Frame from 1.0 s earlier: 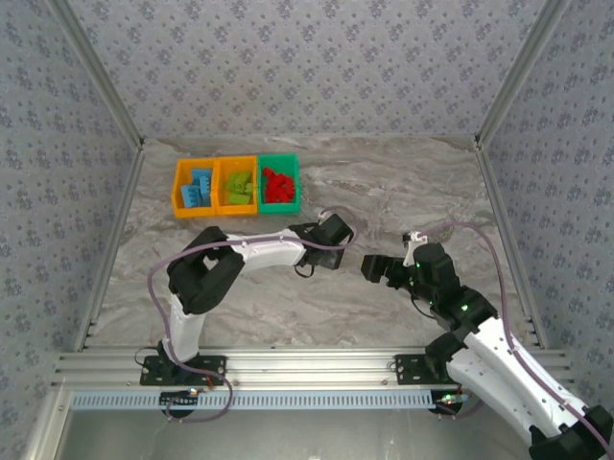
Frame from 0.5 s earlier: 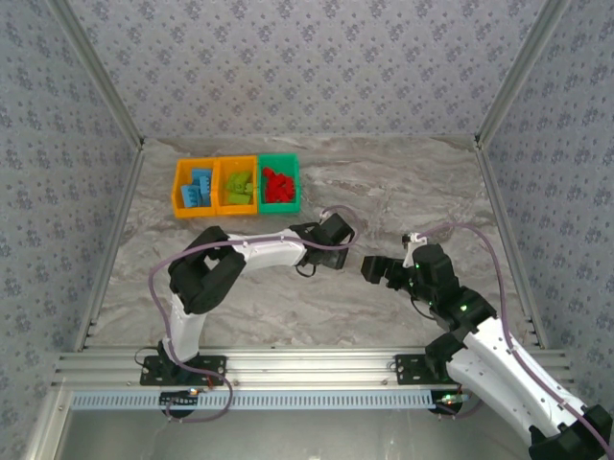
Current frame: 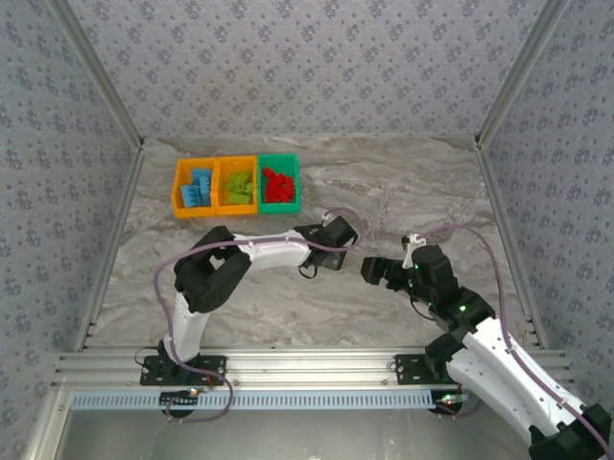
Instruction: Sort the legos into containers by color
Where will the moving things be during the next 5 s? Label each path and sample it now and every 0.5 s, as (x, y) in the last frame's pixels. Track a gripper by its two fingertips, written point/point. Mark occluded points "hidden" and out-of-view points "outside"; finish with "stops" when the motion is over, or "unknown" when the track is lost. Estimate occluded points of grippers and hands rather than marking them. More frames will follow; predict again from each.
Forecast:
red lego brick: hidden hidden (291, 249) (291, 249) (291, 249) (291, 249) (290, 249) (284, 224) (273, 186) stops
robot's left gripper: (314, 249)/(334, 256) (322, 256)/(326, 257) (264, 190)/(269, 191) (223, 164)/(233, 163) (225, 173)/(241, 173) (257, 247)/(272, 262) (243, 273)/(262, 299) (228, 263)/(254, 292) (214, 255)/(246, 279) (215, 247)/(250, 262) (180, 225)/(218, 223)
robot's right gripper: (365, 262)/(394, 265) (363, 263)/(391, 266) (340, 272)/(362, 267) (338, 269)/(362, 265) (332, 269)/(358, 265) (289, 260)/(316, 247) (283, 253)/(296, 242) (285, 232)/(292, 225) (270, 176)/(278, 172) (269, 178)/(283, 171) (370, 178)/(398, 175)

